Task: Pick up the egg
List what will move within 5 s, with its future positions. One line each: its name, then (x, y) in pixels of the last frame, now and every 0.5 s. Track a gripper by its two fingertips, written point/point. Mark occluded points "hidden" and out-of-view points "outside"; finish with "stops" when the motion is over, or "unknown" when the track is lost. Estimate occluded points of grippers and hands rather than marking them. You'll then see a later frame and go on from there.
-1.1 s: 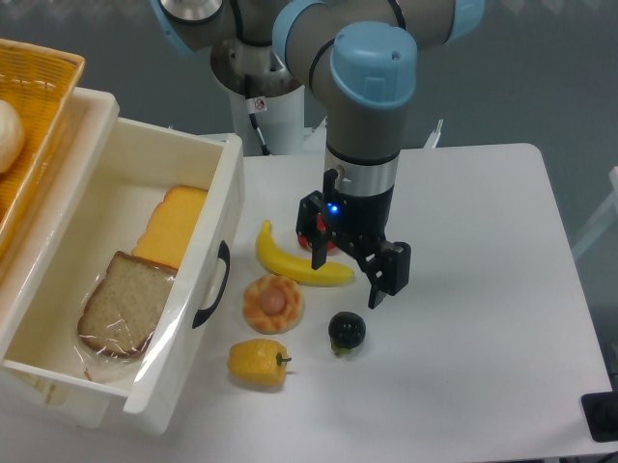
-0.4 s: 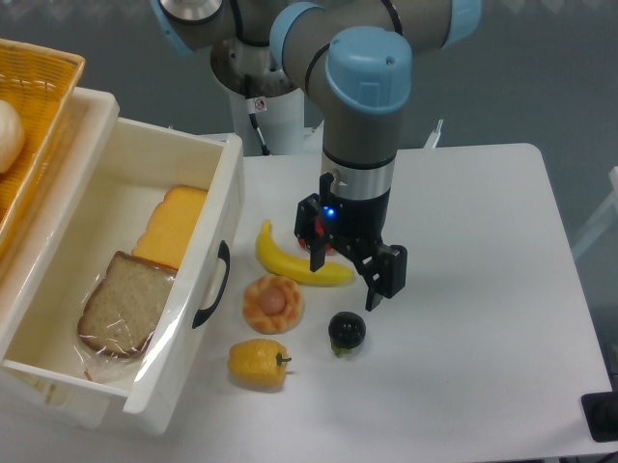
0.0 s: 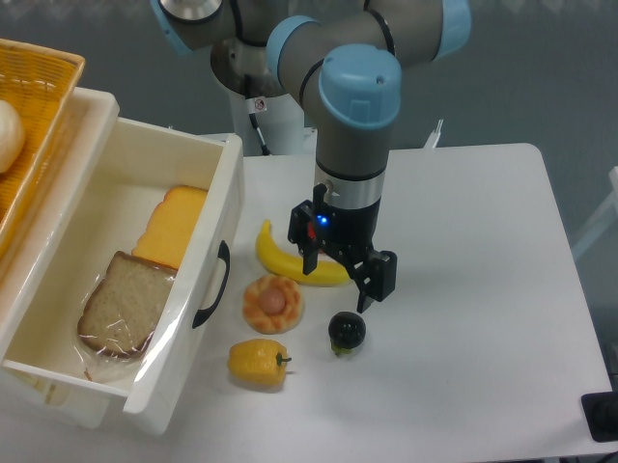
gripper: (356, 308)/(308, 273) (341, 304)/(297, 268) (317, 305)/(278, 267) (306, 312)/(270, 273) (297, 313)/(268, 271) (298, 312)/(271, 270) (296, 312)/(272, 270) (289, 314)/(266, 271) (285, 313)/(263, 271) (281, 311)/(261, 272) (280, 309)/(261, 272)

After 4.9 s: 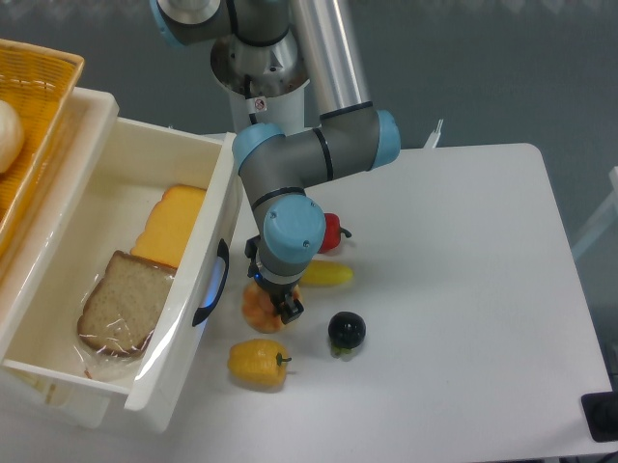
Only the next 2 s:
gripper: (280, 310)/(261, 272) (278, 306)/(262, 275) (276, 301)/(267, 283) (276, 299)/(269, 286) (280, 299)/(273, 287)

